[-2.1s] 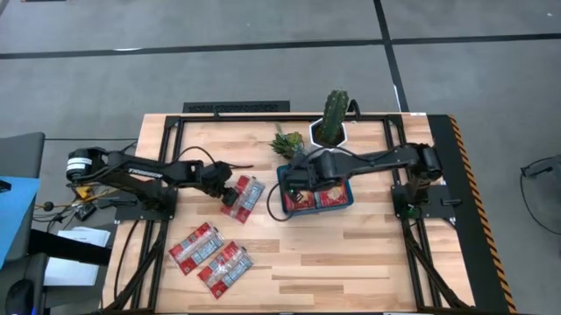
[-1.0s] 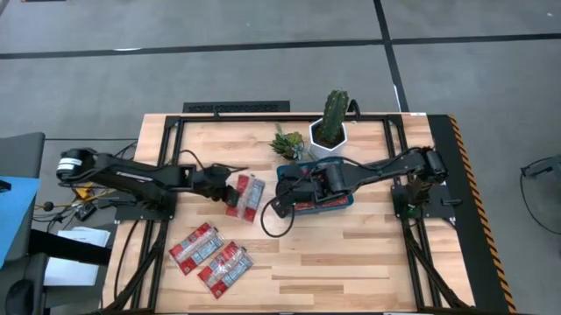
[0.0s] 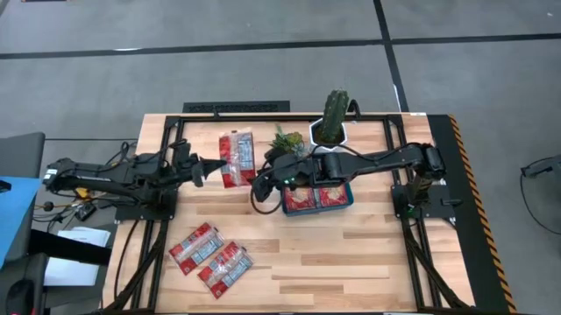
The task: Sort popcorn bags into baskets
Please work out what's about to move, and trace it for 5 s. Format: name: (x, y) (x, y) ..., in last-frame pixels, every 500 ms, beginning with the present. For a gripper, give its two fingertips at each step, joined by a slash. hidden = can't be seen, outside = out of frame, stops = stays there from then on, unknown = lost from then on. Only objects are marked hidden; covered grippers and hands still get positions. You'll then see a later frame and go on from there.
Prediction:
red popcorn bag: (237, 158) (236, 159) (235, 156) (242, 155) (263, 156) (292, 174) (297, 184) stops
robot's left gripper: (225, 160)/(225, 160) (223, 161)/(223, 161) (222, 157)/(222, 157) (225, 158)/(225, 158) (226, 157)/(227, 159) (226, 157)/(228, 161) (227, 161)/(229, 165) (227, 162)/(229, 166) (225, 177)/(229, 181) (211, 204)/(215, 208) (195, 225)/(199, 228)
robot's right gripper: (247, 179)/(257, 171) (252, 157)/(262, 150) (244, 156)/(253, 148) (245, 152)/(245, 152) (268, 153)/(268, 152) (298, 169)/(298, 169) (303, 179)/(303, 179) (298, 184)/(299, 183) (307, 184)/(312, 181) (312, 195)/(316, 192) (312, 203)/(316, 199)

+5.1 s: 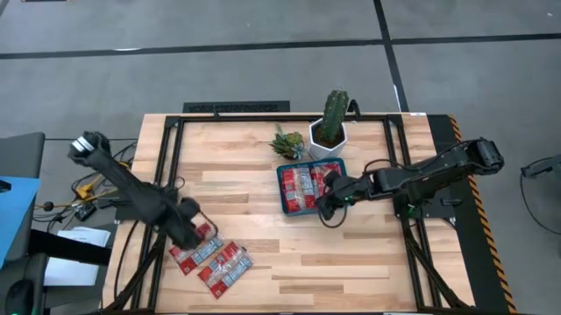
red popcorn bag: (225, 270) (225, 270) (255, 276) (272, 276) (275, 275) (278, 275) (287, 268) (295, 261) stops
red popcorn bag: (196, 248) (198, 252) (222, 257) (247, 236) (248, 235) (248, 234) (250, 233) stops
robot's left gripper: (190, 227)/(193, 230) (199, 267)/(199, 267) (237, 261)/(237, 261) (264, 246)/(264, 246) (243, 266)/(243, 266) (248, 285)/(248, 285) (278, 287)/(278, 287) (278, 274)/(278, 274) (280, 263)/(280, 263) stops
robot's right gripper: (312, 204)/(315, 201) (312, 210)/(315, 206) (314, 220)/(316, 216) (314, 229)/(316, 225) (295, 262)/(296, 260) (286, 276)/(286, 275) (303, 271)/(304, 270) (307, 266)/(316, 261) (305, 260)/(317, 254) (300, 259)/(312, 253) (297, 260)/(306, 256)

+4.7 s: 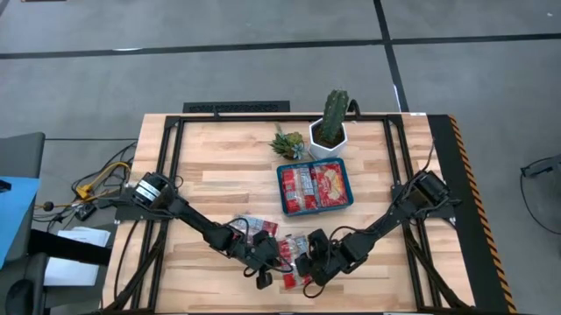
red popcorn bag: (295, 261) (295, 261) (300, 256) (303, 212) (300, 187) stops
red popcorn bag: (253, 232) (253, 232) (252, 232) (252, 233) (252, 233) (252, 233) (251, 233) (258, 239) (269, 250) (280, 261) (286, 265)
robot's left gripper: (281, 265)/(281, 265) (282, 265)/(282, 265) (279, 265)/(279, 265) (271, 244)/(271, 244) (261, 229)/(261, 229) (258, 227)/(258, 227) (240, 231)/(240, 232) (232, 226)/(233, 226) (256, 255)/(256, 255) (268, 266)/(268, 266) (265, 248)/(265, 248)
robot's right gripper: (296, 261)/(308, 256) (299, 259)/(303, 257) (301, 258)/(301, 258) (313, 211)/(314, 211) (300, 183)/(300, 183) (301, 184)/(305, 182) (298, 205)/(306, 198) (292, 247)/(298, 241) (282, 259)/(289, 251) (304, 269)/(311, 264) (311, 277)/(318, 275)

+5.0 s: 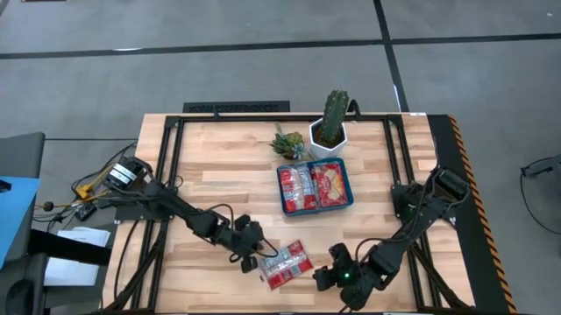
red popcorn bag: (286, 265) (290, 269) (297, 271) (298, 271) (298, 272) (298, 272) (307, 250) (314, 229) (320, 210) (326, 191) (328, 184)
robot's left gripper: (265, 248)/(265, 248) (268, 268)/(268, 268) (286, 276)/(286, 276) (282, 266)/(282, 266) (283, 271)/(283, 271) (284, 271)/(284, 271) (272, 267)/(272, 267) (267, 248)/(267, 248) (264, 241)/(264, 241) (265, 237)/(265, 237) (266, 231)/(266, 231)
robot's right gripper: (311, 277)/(318, 275) (311, 274)/(316, 273) (318, 274)/(325, 273) (308, 278)/(319, 277) (300, 273)/(310, 272) (302, 268)/(305, 268) (307, 261)/(307, 261) (334, 195)/(334, 195) (332, 172)/(333, 172) (332, 179)/(333, 177) (331, 182)/(336, 176)

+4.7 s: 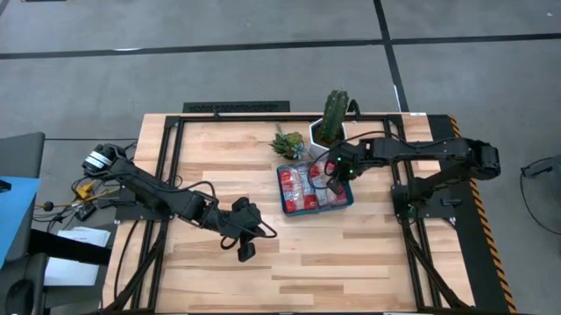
robot's left gripper: (266, 234)/(266, 234) (264, 226)/(264, 226) (242, 206)/(242, 206) (224, 201)/(224, 201) (220, 199)/(220, 199) (222, 195)/(222, 195) stops
robot's right gripper: (331, 179)/(333, 177) (333, 177)/(339, 171) (338, 179)/(340, 173) (341, 182)/(340, 173) (354, 173)/(353, 167) (352, 180)/(352, 172) stops

